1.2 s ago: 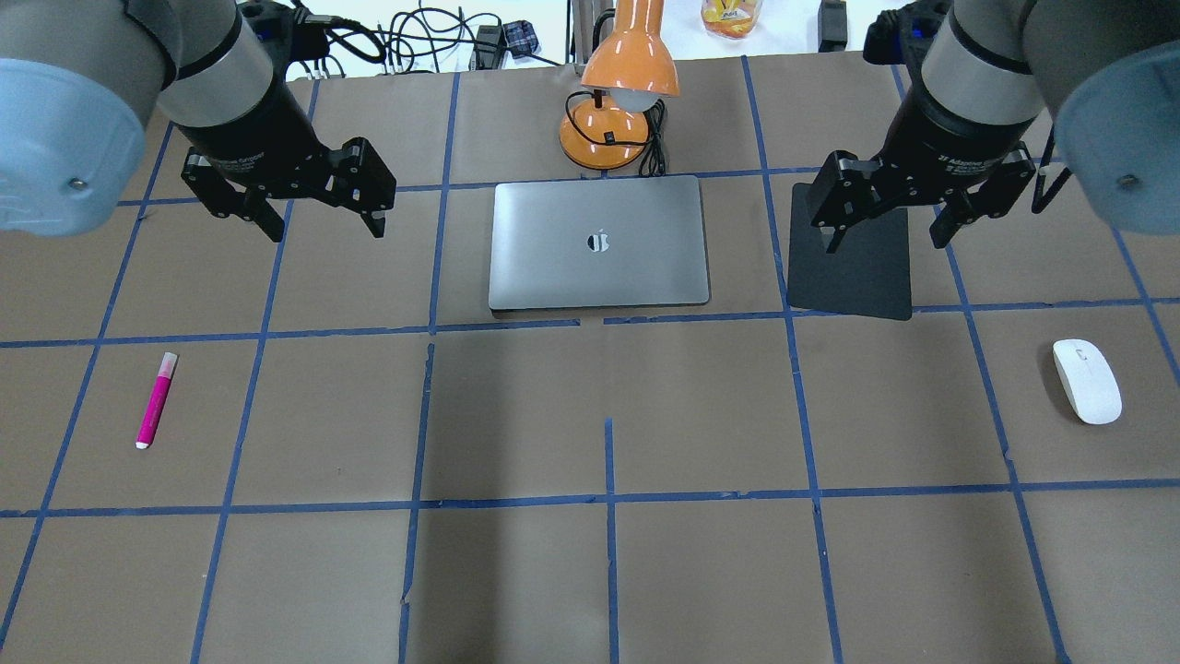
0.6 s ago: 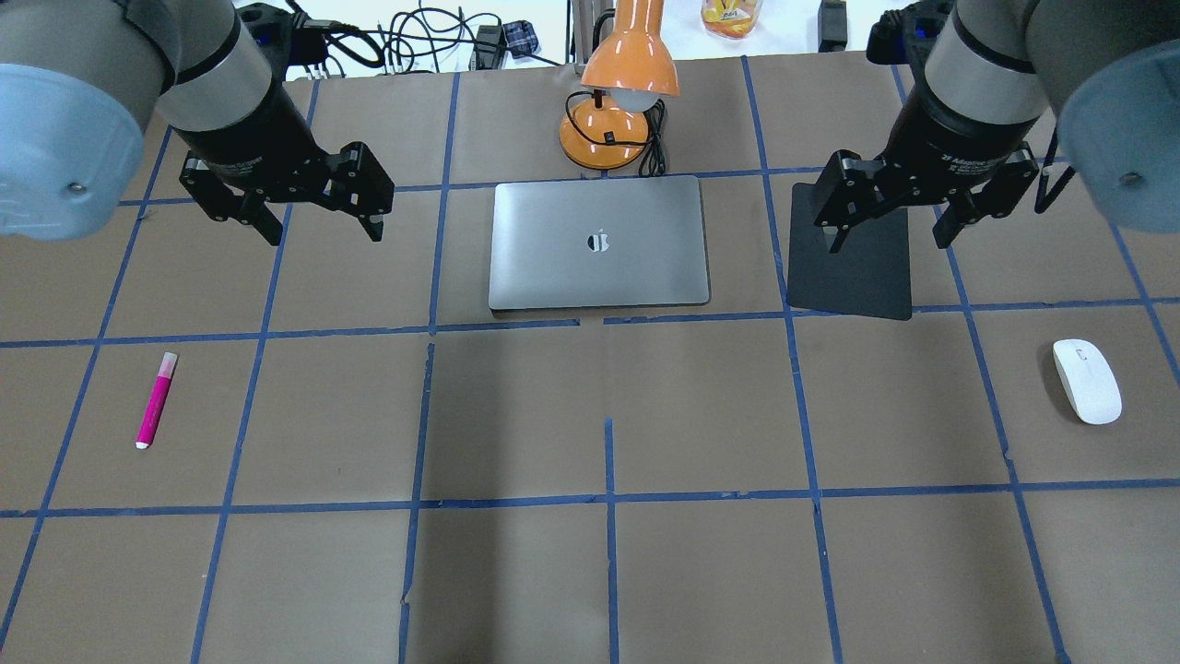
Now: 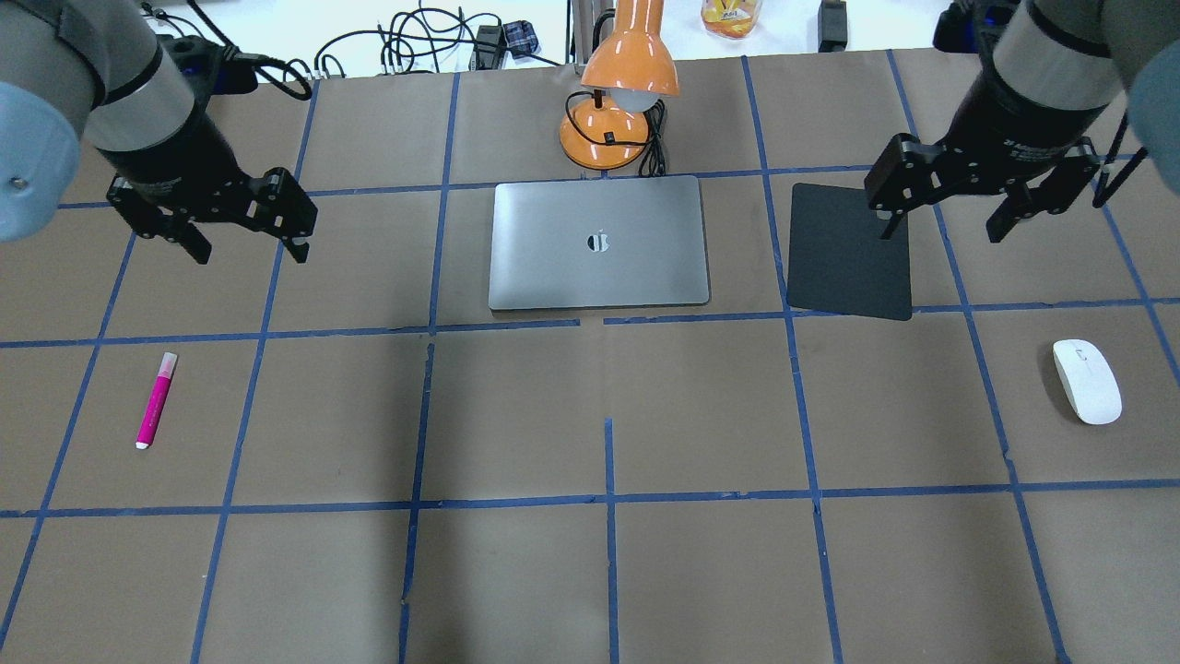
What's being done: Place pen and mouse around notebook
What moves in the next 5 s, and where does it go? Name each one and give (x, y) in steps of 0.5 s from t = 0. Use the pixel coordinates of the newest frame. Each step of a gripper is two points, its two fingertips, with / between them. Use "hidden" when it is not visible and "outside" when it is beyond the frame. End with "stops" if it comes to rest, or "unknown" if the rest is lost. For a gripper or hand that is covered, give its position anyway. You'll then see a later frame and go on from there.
pink pen: (157, 400) (157, 400) (157, 400) (157, 400) (158, 402) (194, 396) (277, 384) (381, 368) (519, 361) (584, 380) (601, 391)
robot's left gripper: (191, 272)/(279, 268) (151, 317)/(224, 319) (124, 378)/(186, 386) (125, 405)/(178, 408) (153, 410)/(165, 410) (180, 411)/(192, 409) (287, 387)/(298, 382) (427, 370)/(436, 361) (552, 370)/(556, 359) (607, 380)/(608, 369) (604, 395)/(607, 355)
robot's right gripper: (917, 226)/(1018, 233) (1065, 242)/(1159, 246) (1097, 281)/(1175, 272) (1075, 326)/(1142, 316) (1060, 342)/(1126, 338) (1059, 360)/(1126, 359) (1057, 376)/(1124, 373) (1049, 387)/(1115, 385) (1049, 388)/(1108, 386) (1058, 387)/(1101, 386) (1070, 366)/(1115, 364)

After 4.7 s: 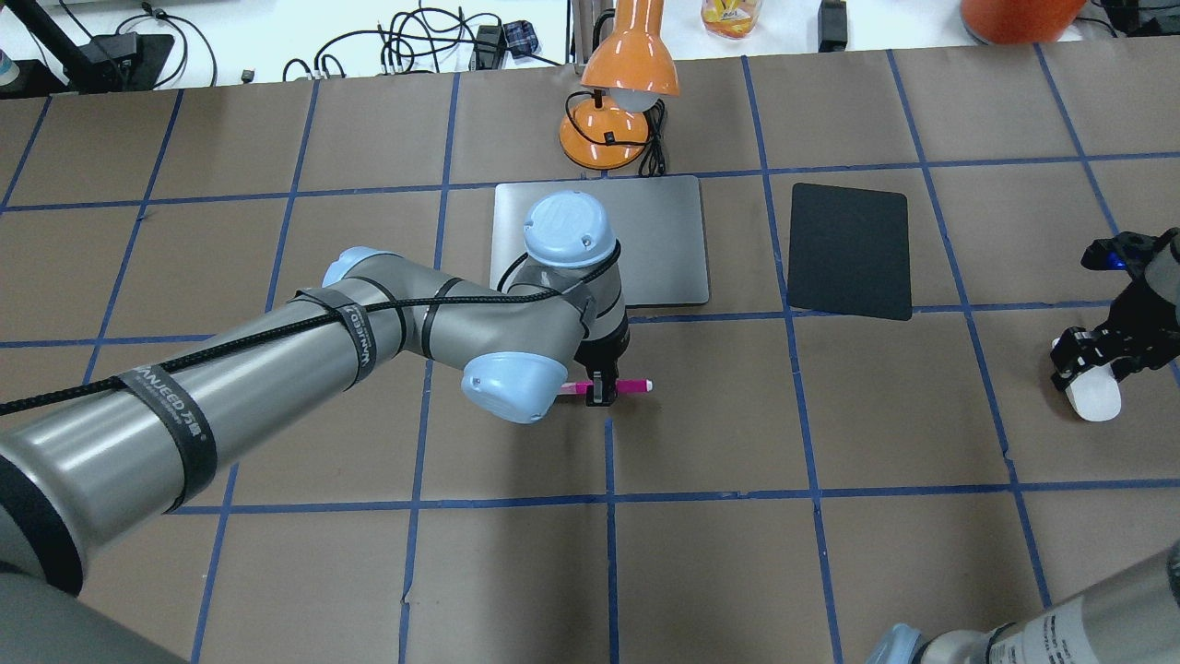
white computer mouse: (1086, 378) (1099, 358) (1075, 297) (949, 220) (877, 205) (863, 218) (857, 222) (852, 227) stops
robot's left gripper: (609, 389)/(609, 376) (594, 389)/(603, 332) (509, 347)/(553, 291) (410, 316)/(486, 277) (340, 264)/(431, 248) (335, 249)/(427, 237) stops
robot's right gripper: (1059, 385)/(1103, 384) (1076, 348)/(1122, 345) (1020, 284)/(1066, 281) (917, 223)/(961, 225) (849, 205)/(890, 213) (835, 220)/(875, 228) (831, 226)/(872, 235) (824, 224)/(879, 233) (842, 192)/(912, 203) (855, 186)/(943, 195) (851, 226)/(949, 236)

